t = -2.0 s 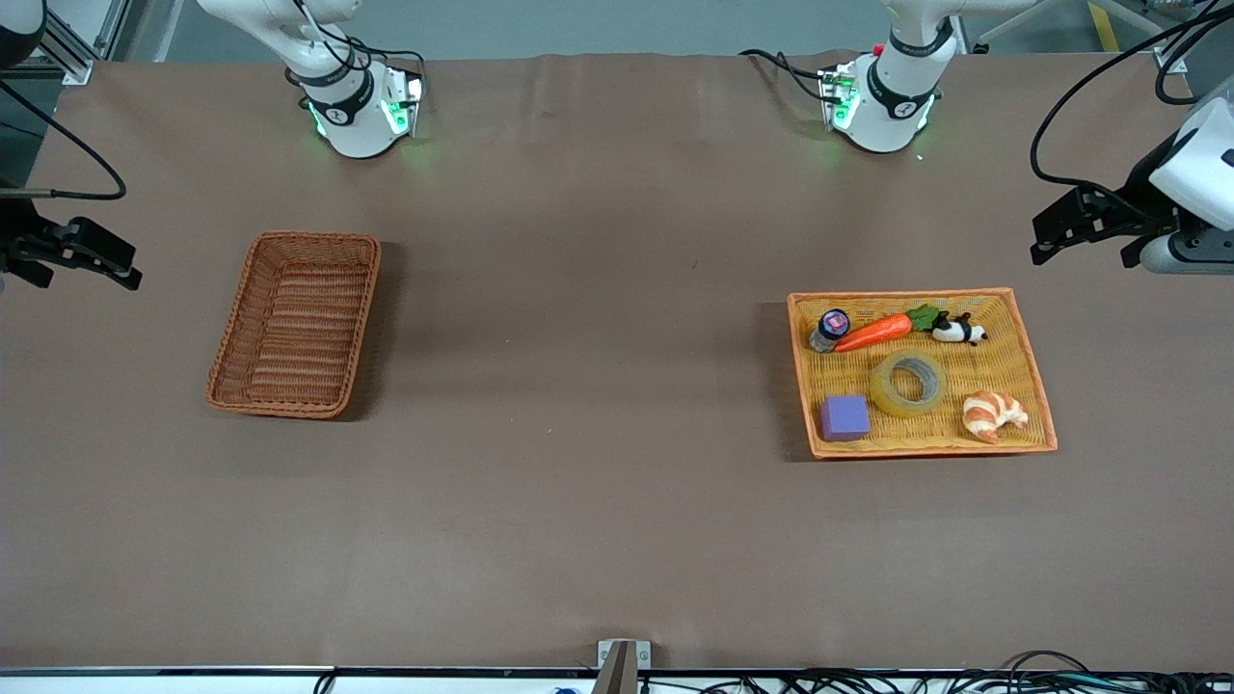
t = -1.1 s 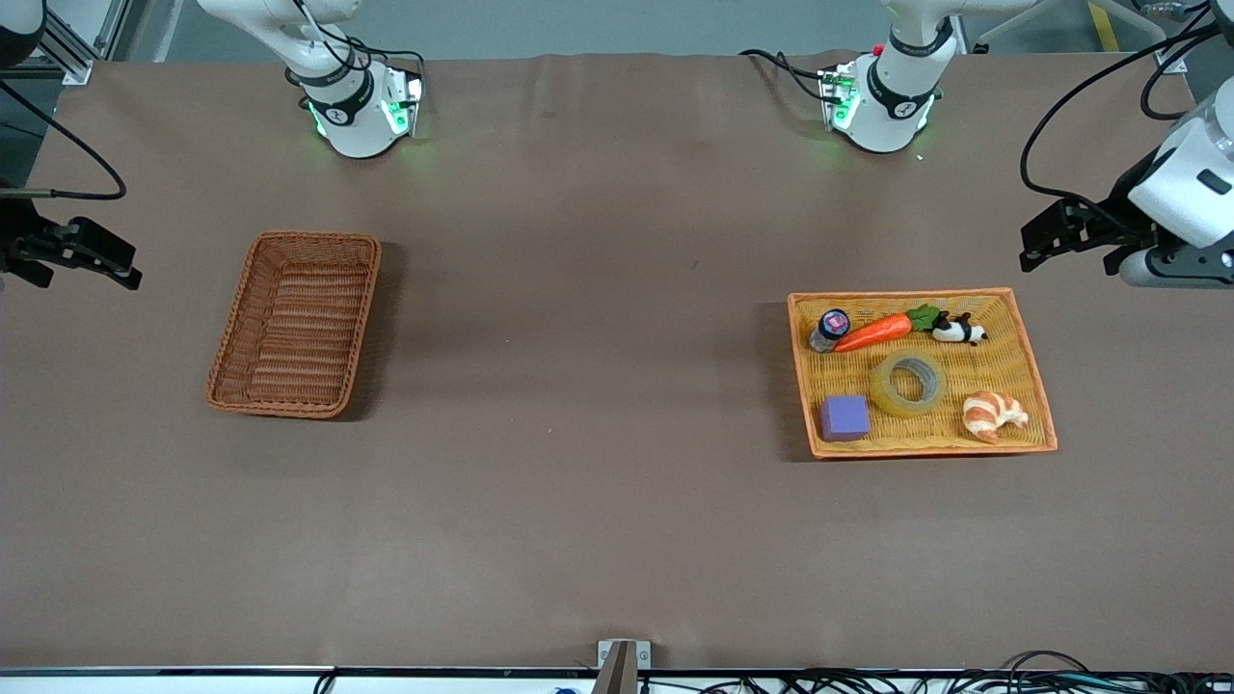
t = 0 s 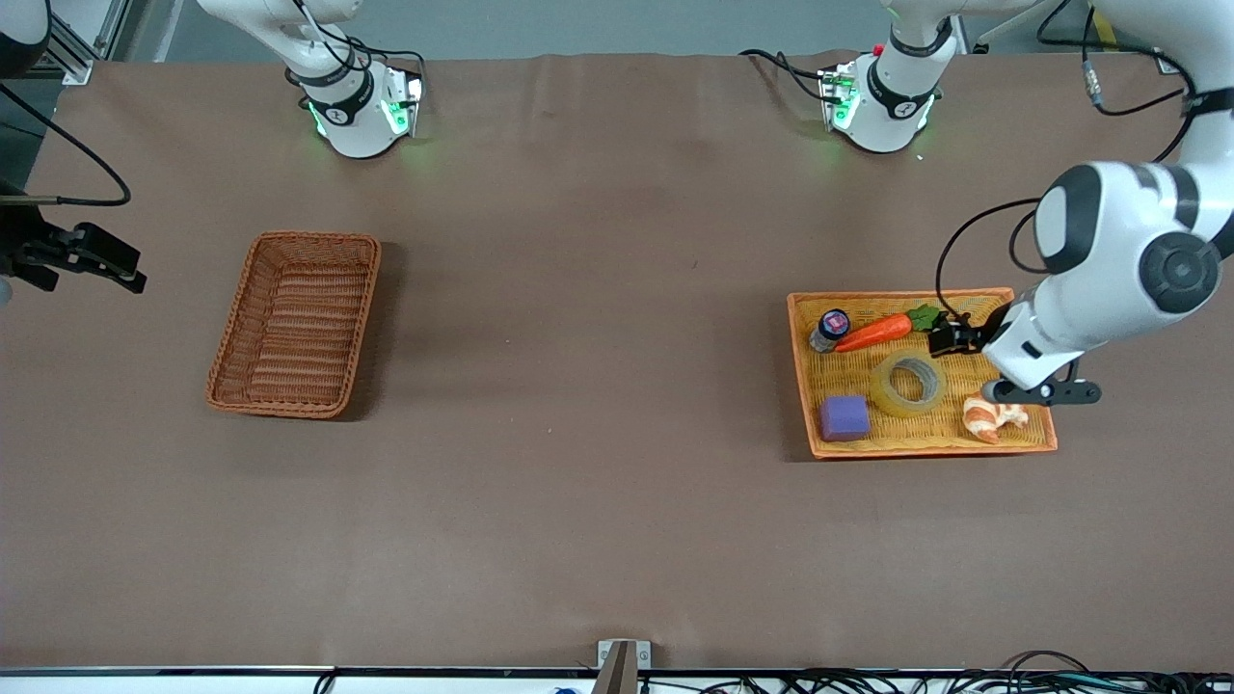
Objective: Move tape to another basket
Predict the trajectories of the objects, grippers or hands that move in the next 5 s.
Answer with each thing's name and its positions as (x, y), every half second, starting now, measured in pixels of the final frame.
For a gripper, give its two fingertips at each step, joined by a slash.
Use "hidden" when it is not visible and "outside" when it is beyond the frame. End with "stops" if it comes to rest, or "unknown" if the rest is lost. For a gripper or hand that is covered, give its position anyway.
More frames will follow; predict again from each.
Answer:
yellowish tape roll: (908, 384) (908, 384) (908, 384) (908, 385) (908, 388) (914, 401) (870, 423) (771, 406) (658, 377) (557, 353) (539, 356)
robot's left gripper: (935, 352)/(994, 353) (922, 377)/(975, 375) (907, 385)/(956, 382) (908, 383)/(952, 380) (927, 387)/(938, 386) (949, 403)/(961, 403) (913, 434)/(928, 434) (775, 418)/(789, 418) (660, 377)/(674, 376) (576, 348)/(589, 348) (556, 353)/(568, 353)

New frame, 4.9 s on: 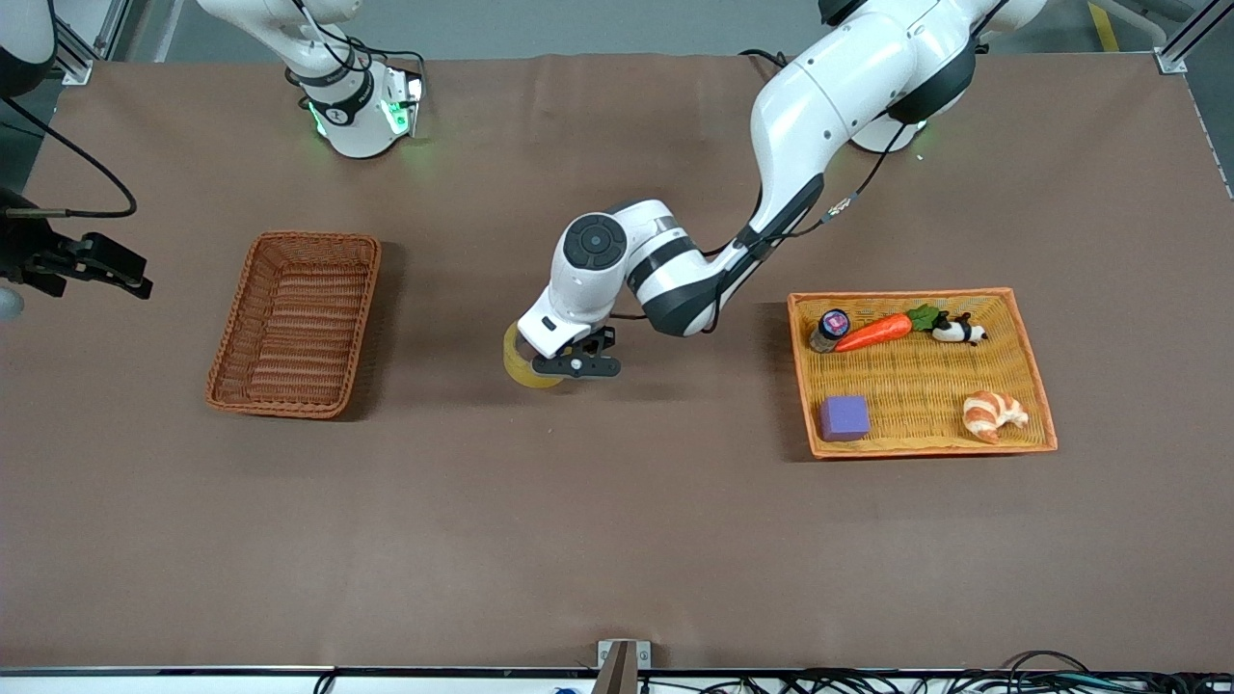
yellowish tape roll: (538, 355) (542, 360) (542, 360) (542, 360) (542, 360) (542, 360) (542, 360) (521, 368) (427, 367) (324, 339) (288, 328)
robot's left gripper: (557, 353)/(570, 354) (544, 351)/(569, 353) (575, 358)/(633, 357) (673, 398)/(739, 391) (796, 380)/(868, 378) (928, 324)/(1004, 324) (990, 283)/(1067, 285) (1013, 272)/(1090, 275) (1045, 280)/(1125, 284) (1052, 294)/(1135, 298) (1049, 291)/(1132, 296)
robot's right gripper: (66, 289)/(145, 291) (86, 299)/(165, 299) (196, 333)/(270, 326) (412, 369)/(472, 362) (476, 371)/(529, 361) (499, 368)/(547, 358) (504, 371)/(538, 364) (505, 369)/(517, 368) (388, 369)/(401, 369) (245, 341)/(258, 339) (258, 328)/(270, 326)

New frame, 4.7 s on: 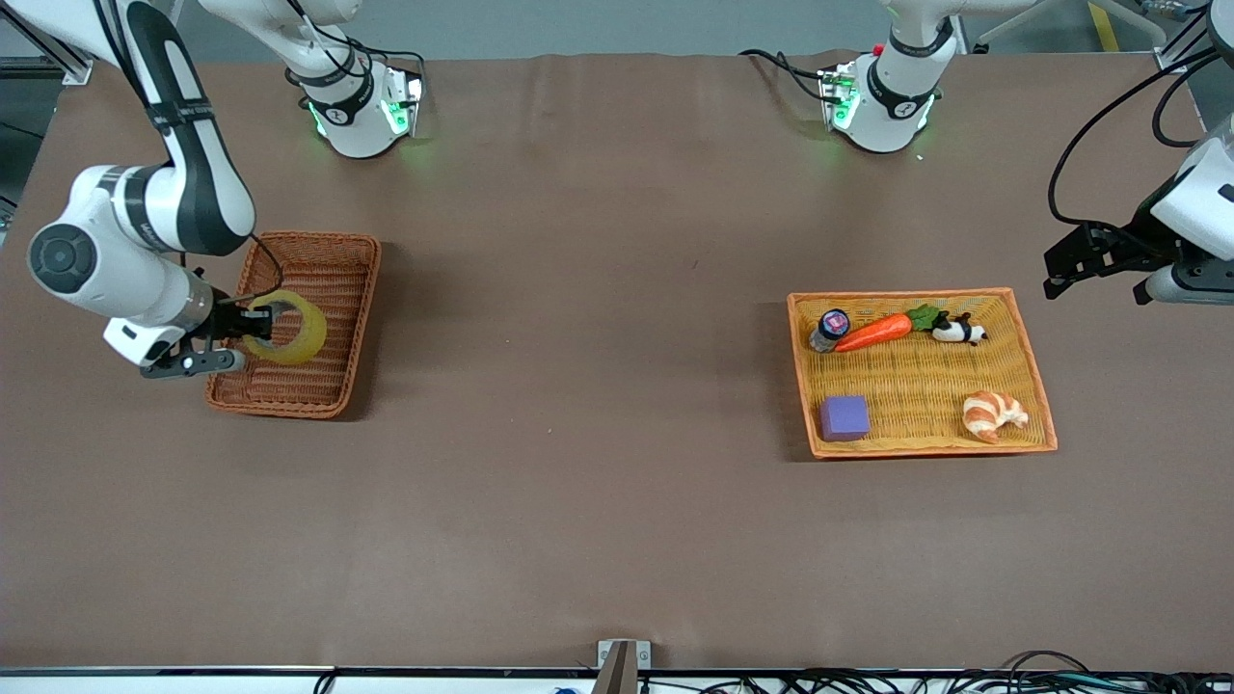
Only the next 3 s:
robot's right gripper: (252, 334)/(264, 333) (265, 327)/(276, 325) (264, 329)/(285, 325) (203, 343)/(258, 338) (100, 330)/(169, 328) (70, 301)/(149, 305) (47, 263)/(130, 271)

